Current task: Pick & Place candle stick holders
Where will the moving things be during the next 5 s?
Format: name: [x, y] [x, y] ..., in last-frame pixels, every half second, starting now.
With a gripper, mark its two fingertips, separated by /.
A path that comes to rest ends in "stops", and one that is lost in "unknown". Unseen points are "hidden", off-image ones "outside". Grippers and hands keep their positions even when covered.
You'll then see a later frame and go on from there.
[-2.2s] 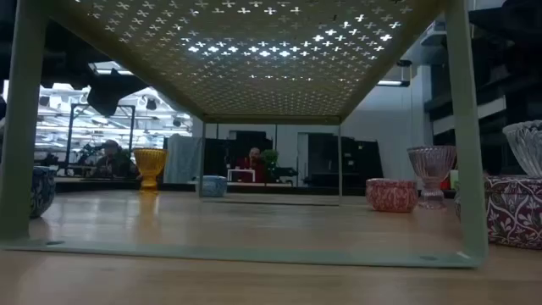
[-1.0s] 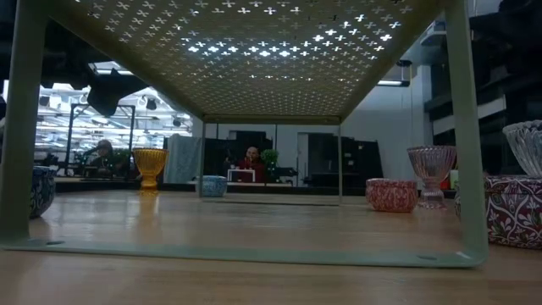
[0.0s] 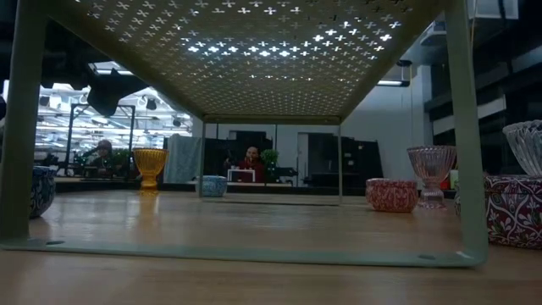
pink glass goblet candle holder: [432, 176] [432, 176] [432, 176] [432, 176] [433, 170] [430, 146] hidden hidden hidden hidden hidden
right gripper: outside [440, 72]/[464, 66] [443, 124]/[461, 119] [440, 152]/[449, 148] [438, 150]/[442, 147] [432, 125]/[436, 122] outside outside outside outside outside

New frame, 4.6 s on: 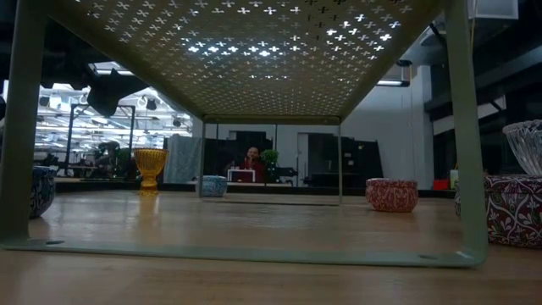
clear glass goblet candle holder: [536, 169] [536, 169] [536, 169] [536, 169] [536, 169] [536, 169] [536, 169] [537, 169] [539, 169] [524, 134] [499, 75]
right gripper: outside outside outside outside outside [513, 55]/[540, 42] [512, 108]/[540, 95] [519, 126]/[540, 117] [528, 133]/[540, 129] outside outside

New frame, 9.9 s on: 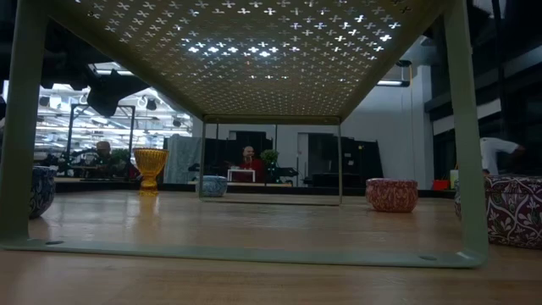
maroon floral candle tin: [508, 211] [508, 211] [508, 211] [508, 211] [508, 211] [509, 211] [515, 212] [522, 213] hidden hidden hidden
right gripper: outside outside outside [518, 123]/[540, 119] [494, 170]/[540, 168] [479, 185]/[540, 191] [479, 200]/[540, 209] [483, 202]/[540, 210] outside outside outside

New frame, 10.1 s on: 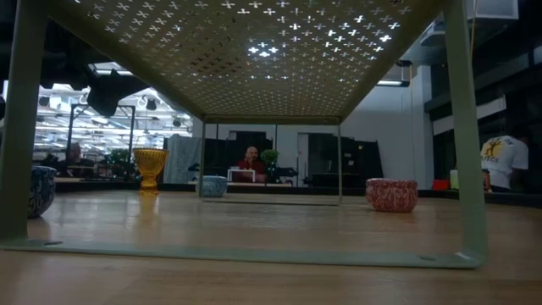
right gripper: outside outside [378, 155]/[405, 157] [379, 185]/[404, 192] [382, 196]/[403, 203] [392, 196]/[410, 202] outside outside outside outside outside

